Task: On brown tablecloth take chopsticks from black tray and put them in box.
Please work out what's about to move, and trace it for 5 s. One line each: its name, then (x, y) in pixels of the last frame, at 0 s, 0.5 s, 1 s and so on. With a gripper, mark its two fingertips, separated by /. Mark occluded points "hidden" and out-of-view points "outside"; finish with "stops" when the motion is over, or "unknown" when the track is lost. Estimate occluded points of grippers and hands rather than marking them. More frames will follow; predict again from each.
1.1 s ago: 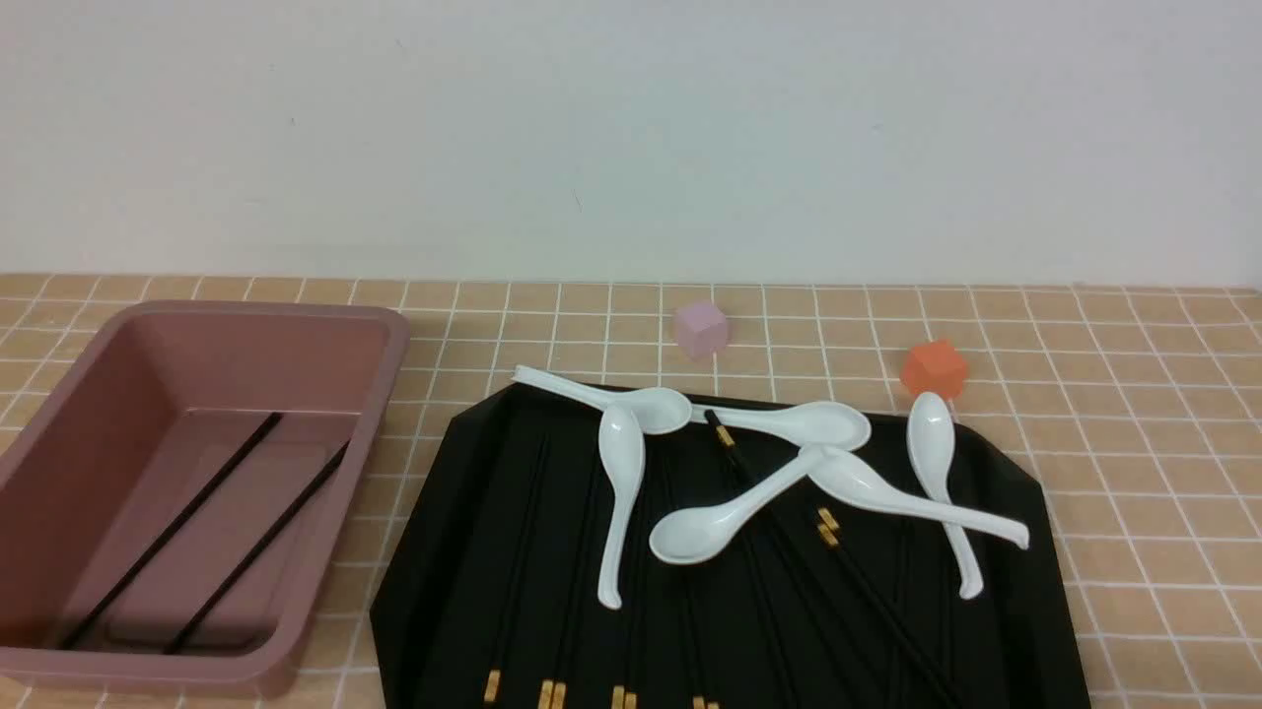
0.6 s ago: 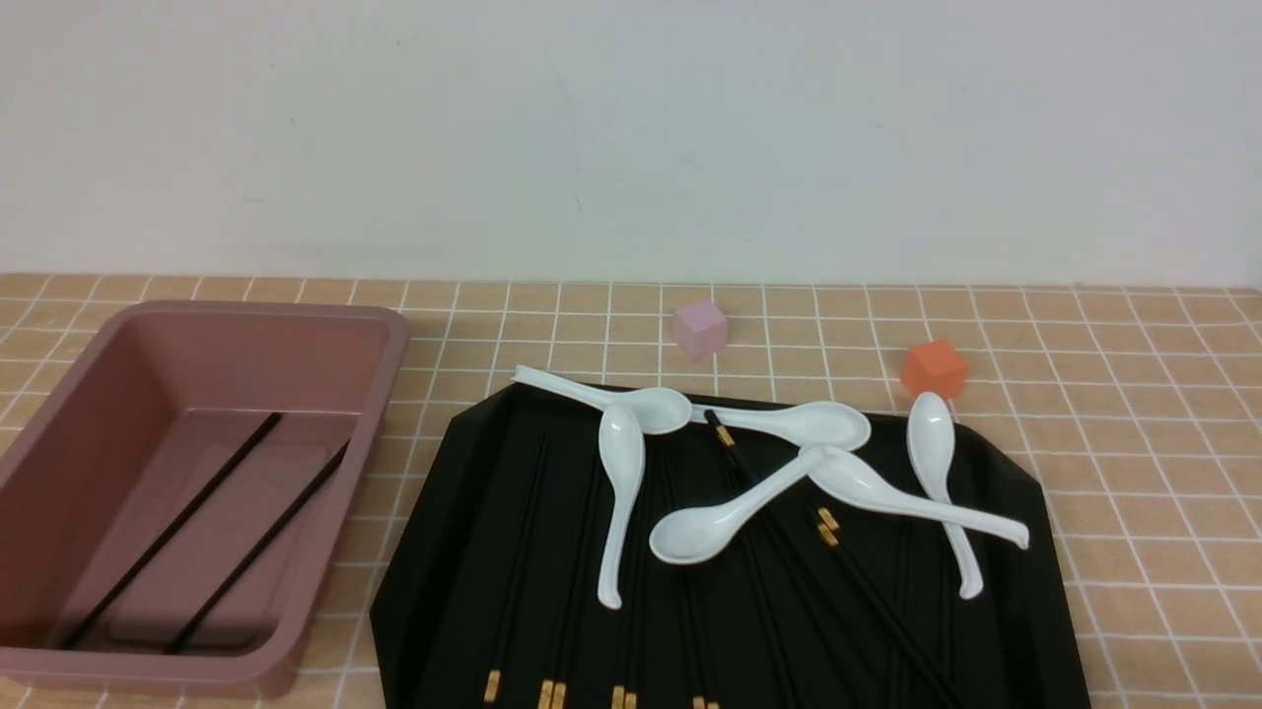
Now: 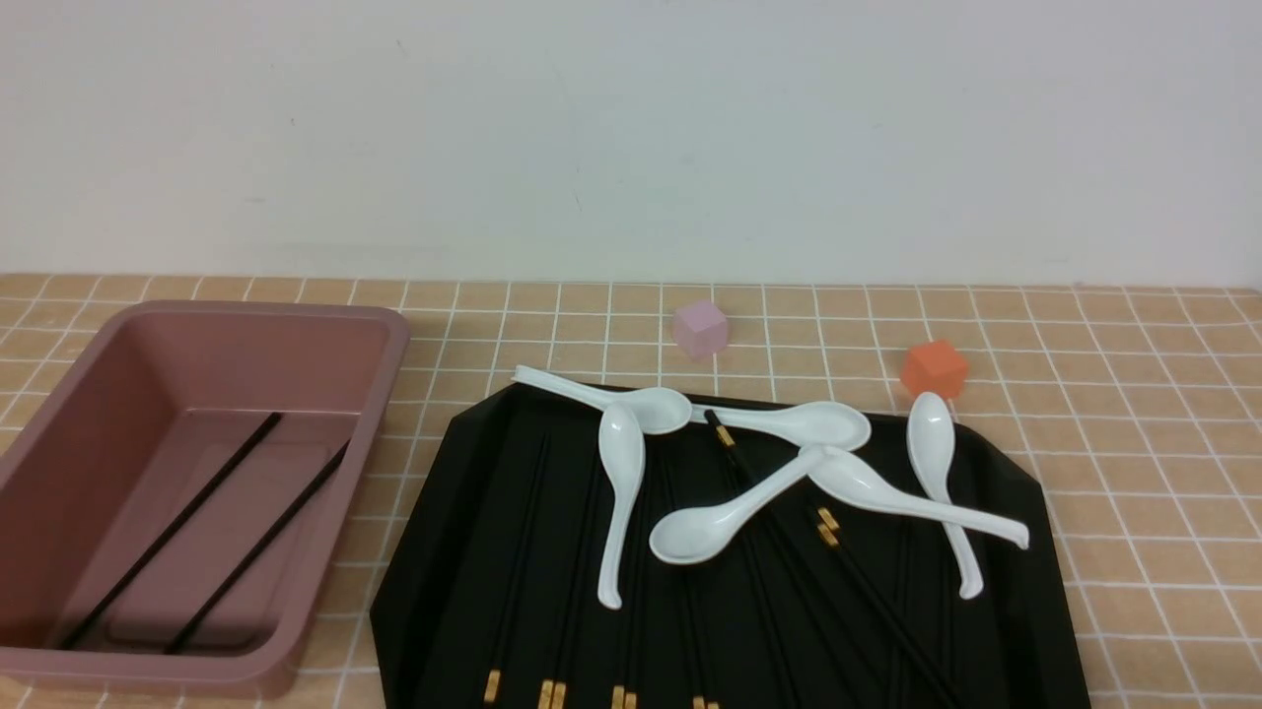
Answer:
pair of black gold-tipped chopsticks: (517, 569) (517, 569) (517, 569) (517, 569) (517, 569) (517, 569) (517, 569) (517, 569) (512, 569) (423, 508) (258, 392)
robot's left gripper: outside outside outside (25, 599)/(25, 599) (358, 603)/(358, 603) (491, 652)/(516, 649) (486, 615)/(535, 614) (487, 640)/(535, 642) (495, 647)/(513, 648) (505, 609)/(523, 608) (392, 415)/(412, 411)

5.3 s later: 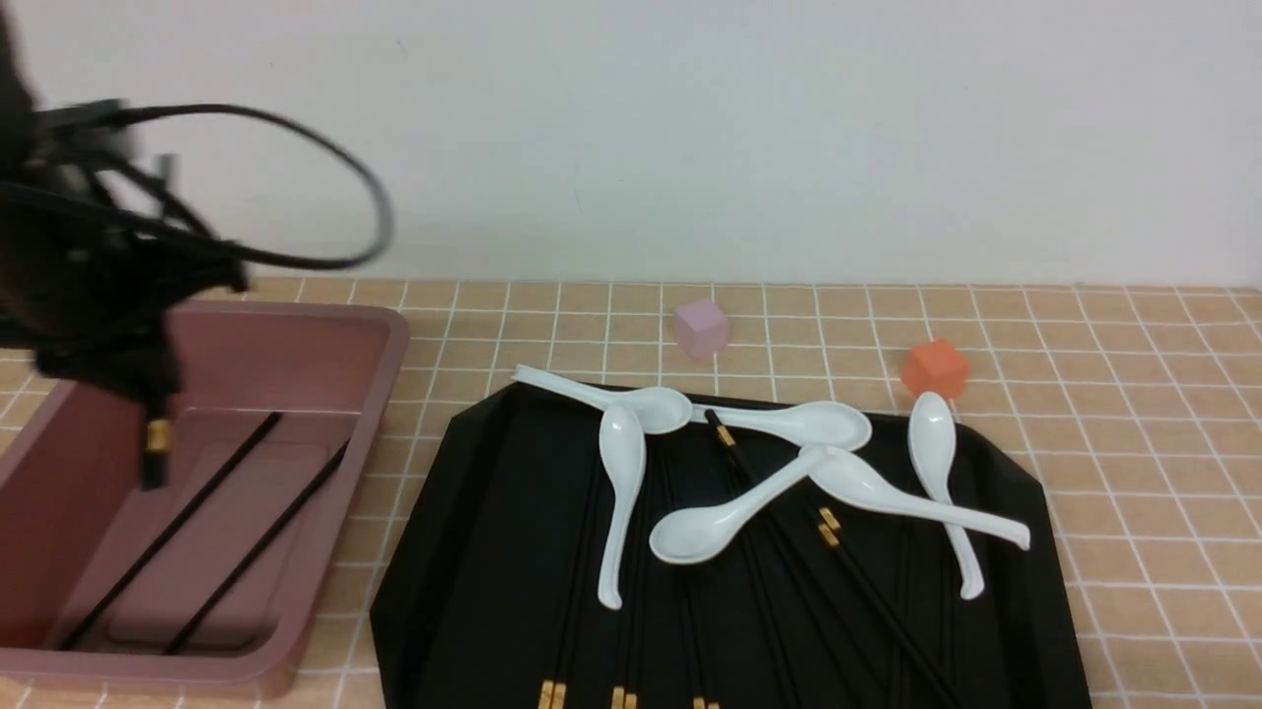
pair of black gold-tipped chopsticks: (160, 323) (156, 408) (237, 505) (264, 521) stops
single black chopstick: (256, 547) (256, 547) (218, 546) stops
robot's left gripper: (143, 386)/(165, 381) (154, 475)/(174, 470) (139, 507)/(193, 493) (26, 397)/(26, 397) outside outside outside outside stops

